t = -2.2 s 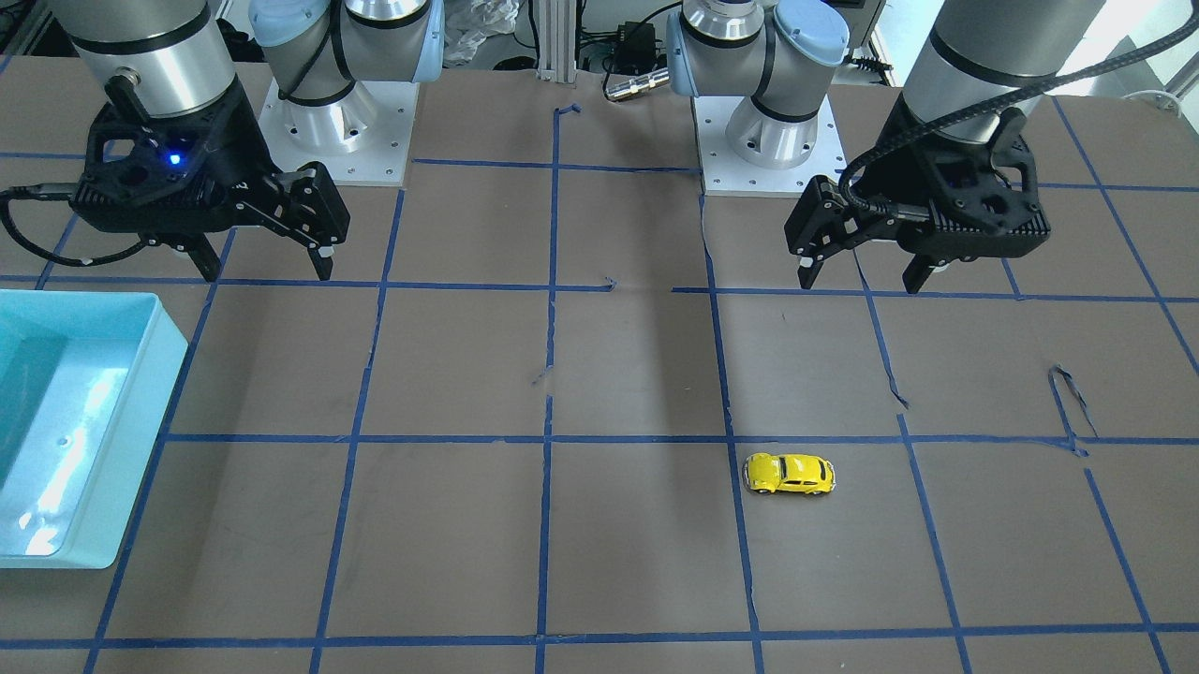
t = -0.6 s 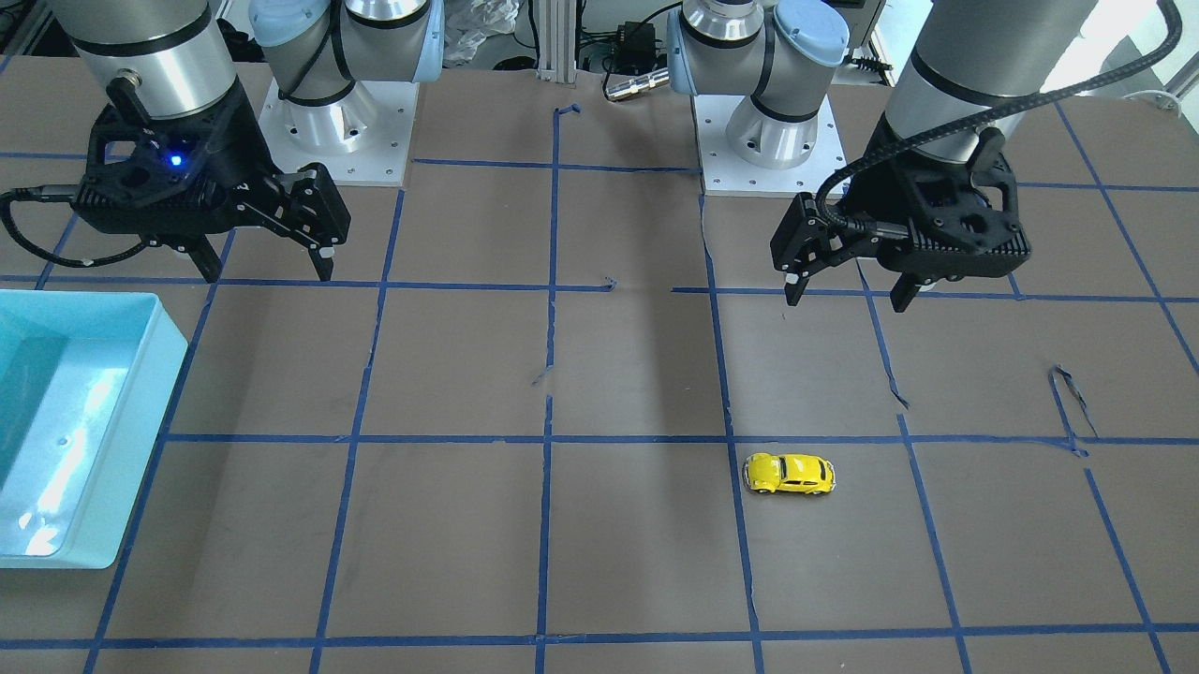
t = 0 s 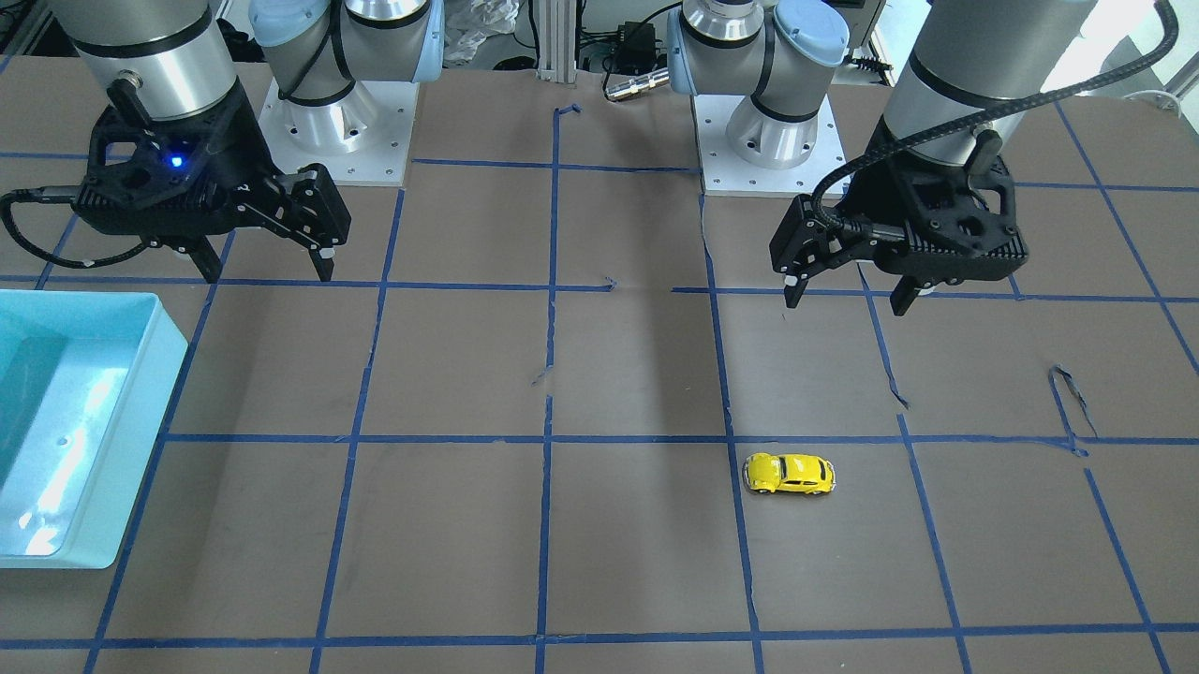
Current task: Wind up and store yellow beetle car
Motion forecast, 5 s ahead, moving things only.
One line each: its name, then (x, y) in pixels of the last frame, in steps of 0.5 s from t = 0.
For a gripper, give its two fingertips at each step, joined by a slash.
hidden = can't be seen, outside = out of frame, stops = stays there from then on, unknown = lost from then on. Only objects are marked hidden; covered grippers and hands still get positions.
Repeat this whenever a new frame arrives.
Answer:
robot's left gripper: (889, 307)/(793, 301) (890, 309)/(793, 302) (888, 321)/(791, 311) (886, 330)/(789, 316) (878, 346)/(783, 325) (844, 423)/(766, 381) (804, 470)/(758, 411) (810, 488)/(793, 422) (808, 504)/(799, 442) (799, 507)/(787, 445) (794, 503)/(781, 446)

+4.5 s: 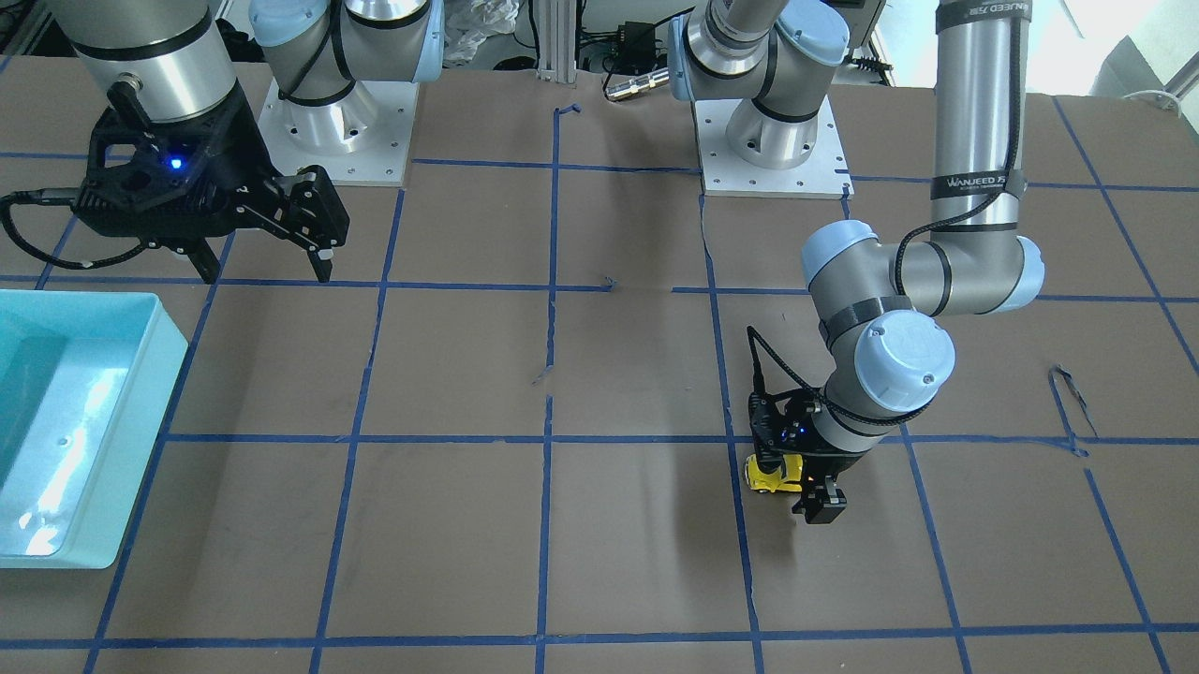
yellow beetle toy car: (789, 474) (789, 474) (790, 474) (797, 474) (825, 475) (852, 472) (869, 468) (888, 465) (907, 461) (891, 459) (812, 460)
robot's left gripper: (800, 507)/(788, 445) (794, 503)/(781, 446) (796, 499)/(784, 447) (796, 487)/(789, 456) (828, 488)/(819, 458) (863, 485)/(853, 455) (872, 483)/(862, 453) (892, 481)/(883, 451) (914, 477)/(906, 448) (928, 479)/(917, 442) (940, 488)/(921, 426)

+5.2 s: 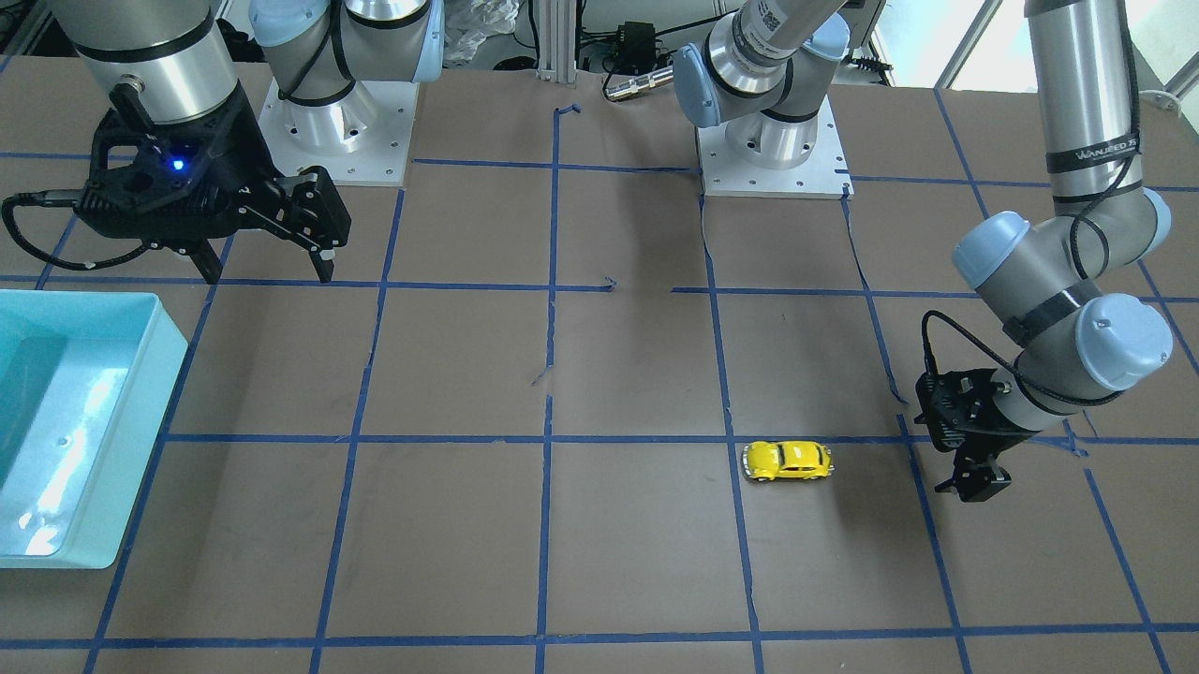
yellow beetle toy car: (787, 461) (659, 462) (570, 462) (561, 462) (555, 462) (555, 462) (555, 462) (555, 462) (555, 461) (514, 469) (450, 483)
robot's left gripper: (939, 486)/(919, 424) (896, 473)/(866, 407) (812, 426)/(758, 365) (775, 362)/(703, 318) (829, 291)/(741, 270) (895, 269)/(804, 264) stops
robot's right gripper: (324, 276)/(221, 277) (324, 276)/(221, 277) (324, 276)/(221, 277) (332, 280)/(230, 286) (387, 321)/(301, 363) (492, 385)/(448, 451) (548, 400)/(545, 466) (559, 417)/(565, 481) (556, 425)/(561, 481) (551, 443)/(554, 474) (469, 461)/(465, 495)

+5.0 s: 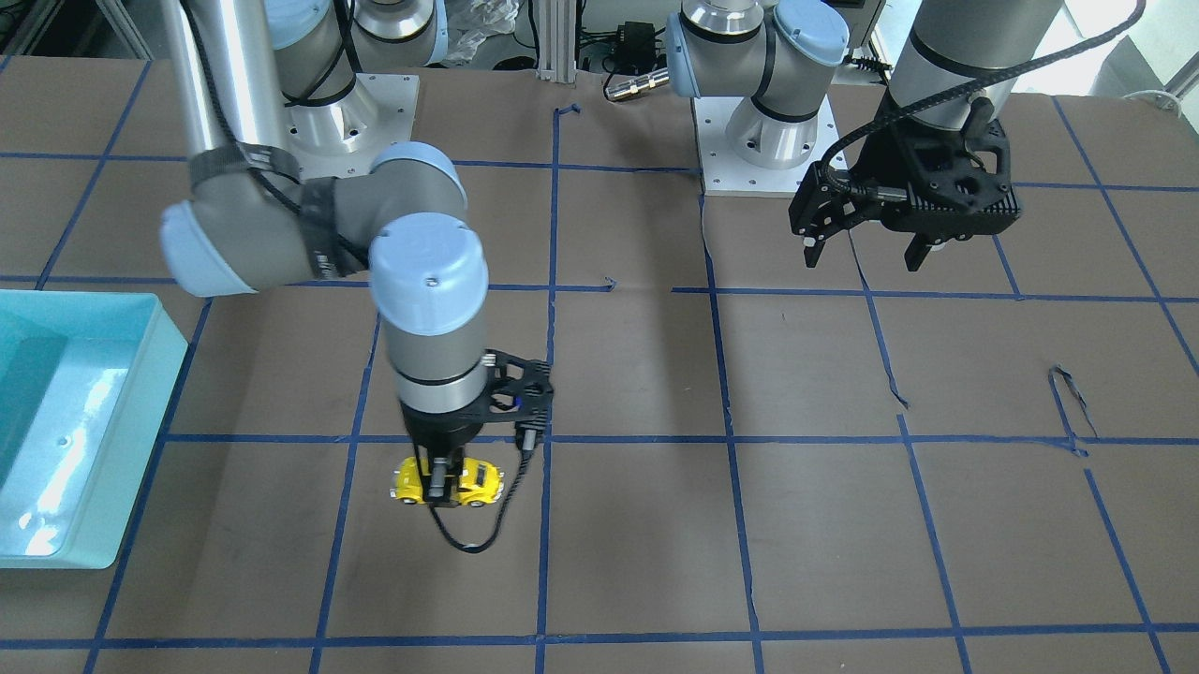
yellow beetle toy car: (448, 483) (234, 480) (122, 468) (76, 450) (31, 432) (32, 435) stops
robot's right gripper: (462, 462)/(457, 496) (244, 460)/(218, 497) (72, 441)/(36, 476) (12, 425)/outside (21, 417)/outside (35, 411)/(16, 442) (25, 376)/outside outside (143, 235)/(51, 300) (331, 229)/(232, 262) (357, 235)/(255, 250)

